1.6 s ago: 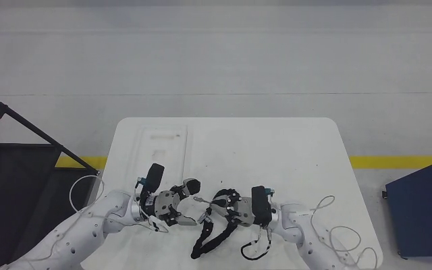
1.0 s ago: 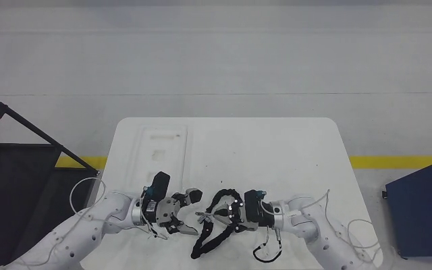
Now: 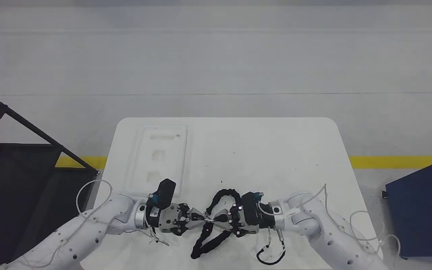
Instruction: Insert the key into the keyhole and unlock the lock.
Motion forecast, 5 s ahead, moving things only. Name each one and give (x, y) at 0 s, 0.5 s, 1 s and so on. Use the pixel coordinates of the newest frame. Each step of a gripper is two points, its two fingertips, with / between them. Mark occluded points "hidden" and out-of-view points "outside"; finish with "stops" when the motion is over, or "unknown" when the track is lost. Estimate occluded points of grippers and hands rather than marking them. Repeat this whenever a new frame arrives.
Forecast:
small silver key: (206, 219) (200, 212) (177, 200) (147, 195) (149, 204) (149, 204) (149, 203) (151, 204) (154, 206) (158, 206) (162, 206)
black sleeved chain lock: (215, 223) (215, 223) (215, 223) (215, 223) (215, 223) (215, 223) (215, 225) (208, 220) (205, 210) (212, 218) (209, 214)
robot's left gripper: (207, 222)/(207, 222) (205, 220)/(205, 221) (183, 193)/(183, 193) (146, 199)/(146, 199) (148, 205)/(148, 206) (149, 205)/(149, 206) (150, 204)/(150, 205) (152, 205)/(152, 206) (156, 208)/(156, 208) (157, 207)/(157, 207) (164, 209)/(164, 210)
robot's right gripper: (212, 224)/(212, 224) (215, 224)/(215, 223) (216, 226)/(222, 183) (212, 228)/(202, 185) (214, 215)/(205, 197) (214, 212)/(205, 197) (209, 212)/(207, 210) (189, 204)/(189, 203) (209, 198)/(209, 197) (209, 200)/(208, 198) (211, 195)/(211, 194)

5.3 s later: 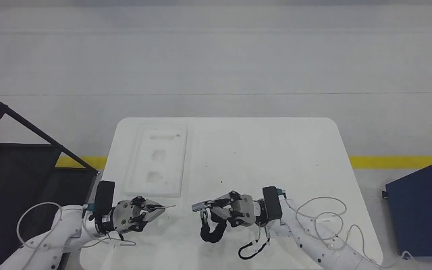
small silver key: (165, 207) (175, 209) (176, 211) (176, 214) (176, 216) (176, 213) (177, 211) (180, 213) (182, 213) stops
robot's left gripper: (166, 208)/(166, 209) (176, 210)/(176, 211) (178, 211)/(178, 211) (175, 214)/(175, 214) (176, 217)/(176, 218) (177, 214)/(177, 215) (178, 213)/(178, 214) (180, 214)/(180, 215) stops

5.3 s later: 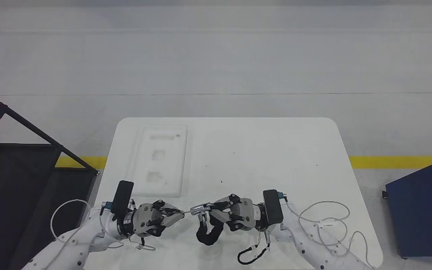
small silver key: (184, 213) (188, 213) (193, 213) (193, 215) (194, 207) (195, 208) (195, 208) (196, 202) (201, 193) (209, 185) (219, 176)
black sleeved chain lock: (209, 223) (210, 223) (212, 222) (211, 223) (211, 221) (213, 223) (216, 224) (215, 222) (219, 215) (229, 208) (236, 202)
robot's left gripper: (184, 214)/(184, 214) (188, 214)/(188, 215) (195, 214)/(195, 214) (194, 217)/(194, 218) (198, 205)/(198, 206) (194, 204)/(194, 205) (199, 205)/(199, 205) (192, 190)/(192, 190) (200, 181)/(201, 181) (182, 179)/(208, 180) (136, 137)/(185, 150)
robot's right gripper: (209, 211)/(209, 209) (209, 211)/(209, 209) (209, 211)/(209, 209) (209, 211)/(209, 209) (212, 211)/(212, 210) (214, 213)/(213, 211) (215, 216)/(215, 214) (217, 216)/(217, 214) (220, 214)/(219, 212) (222, 211)/(222, 209) (245, 180)/(246, 178)

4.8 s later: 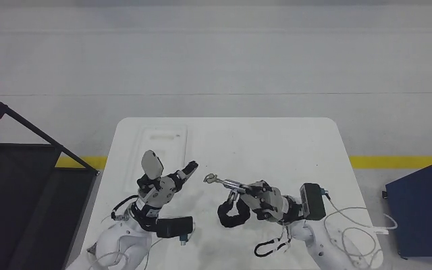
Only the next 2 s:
small silver key: (213, 180) (228, 171) (243, 162) (229, 164) (226, 160)
black sleeved chain lock: (234, 203) (239, 201) (243, 199) (244, 196) (244, 194)
robot's left gripper: (153, 156)/(197, 165) (133, 139)/(185, 152) (136, 147)/(188, 158) (165, 184)/(205, 211) (164, 182)/(205, 209)
robot's right gripper: (240, 193)/(240, 191) (237, 186)/(238, 185) (248, 175)/(249, 173) (237, 161)/(237, 160) (228, 159)/(229, 158)

